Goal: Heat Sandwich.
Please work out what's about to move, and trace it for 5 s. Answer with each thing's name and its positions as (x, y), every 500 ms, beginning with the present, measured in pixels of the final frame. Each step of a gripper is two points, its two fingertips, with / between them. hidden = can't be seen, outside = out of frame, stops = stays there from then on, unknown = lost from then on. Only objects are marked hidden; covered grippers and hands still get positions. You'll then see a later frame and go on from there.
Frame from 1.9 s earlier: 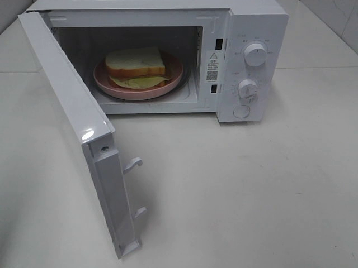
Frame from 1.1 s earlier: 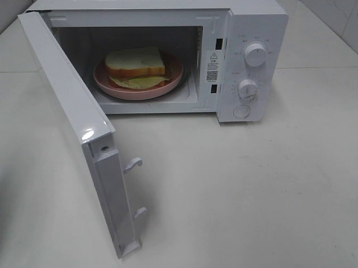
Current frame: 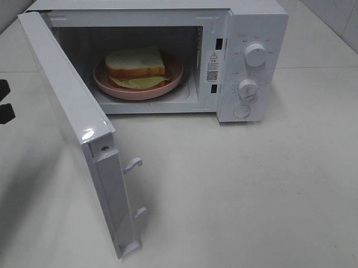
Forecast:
white microwave door: (76, 118) (96, 105) (131, 81) (131, 78) (133, 74) (133, 72) stops
left gripper: (6, 83)/(9, 89) (60, 78)/(63, 84) (103, 68)/(106, 75) (138, 62)/(141, 68) (171, 54)/(174, 60) (194, 48)/(197, 55) (208, 44)/(210, 50) (202, 45)/(207, 52) (181, 54)/(193, 62) (130, 55)/(155, 69) (67, 54)/(108, 74)

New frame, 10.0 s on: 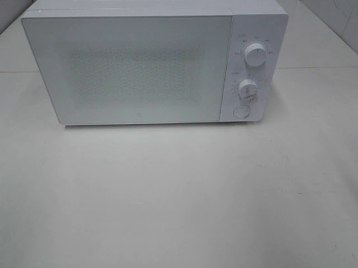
right gripper: outside (347, 79)/(356, 74) (330, 88)/(352, 81) (333, 94)/(355, 94) (313, 93)/(345, 97) (291, 97)/(326, 101) (269, 101)/(306, 106) (254, 104)/(291, 108) (248, 102)/(284, 104) (242, 100)/(277, 101) (235, 90)/(267, 92)

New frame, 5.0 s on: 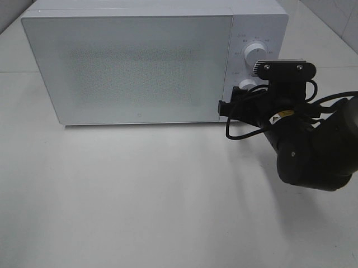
right gripper: (235, 90)/(267, 92) (225, 87)/(260, 89) (231, 88)/(258, 89) (238, 88)/(257, 90) (239, 87)/(256, 91) (241, 85)/(254, 94) (244, 82)/(252, 98) (249, 80)/(248, 99) (251, 79)/(246, 98) (252, 79)/(246, 98) (251, 78)/(244, 100)

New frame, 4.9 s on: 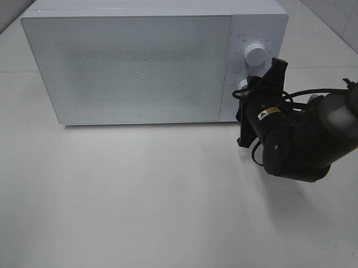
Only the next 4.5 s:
right gripper: (252, 79)/(246, 98) (246, 72)/(237, 109) (243, 73)/(240, 111) (241, 73)/(244, 114) (221, 107)/(242, 133) (216, 144)/(226, 135) (240, 158)/(251, 133) (309, 152)/(333, 136) outside outside

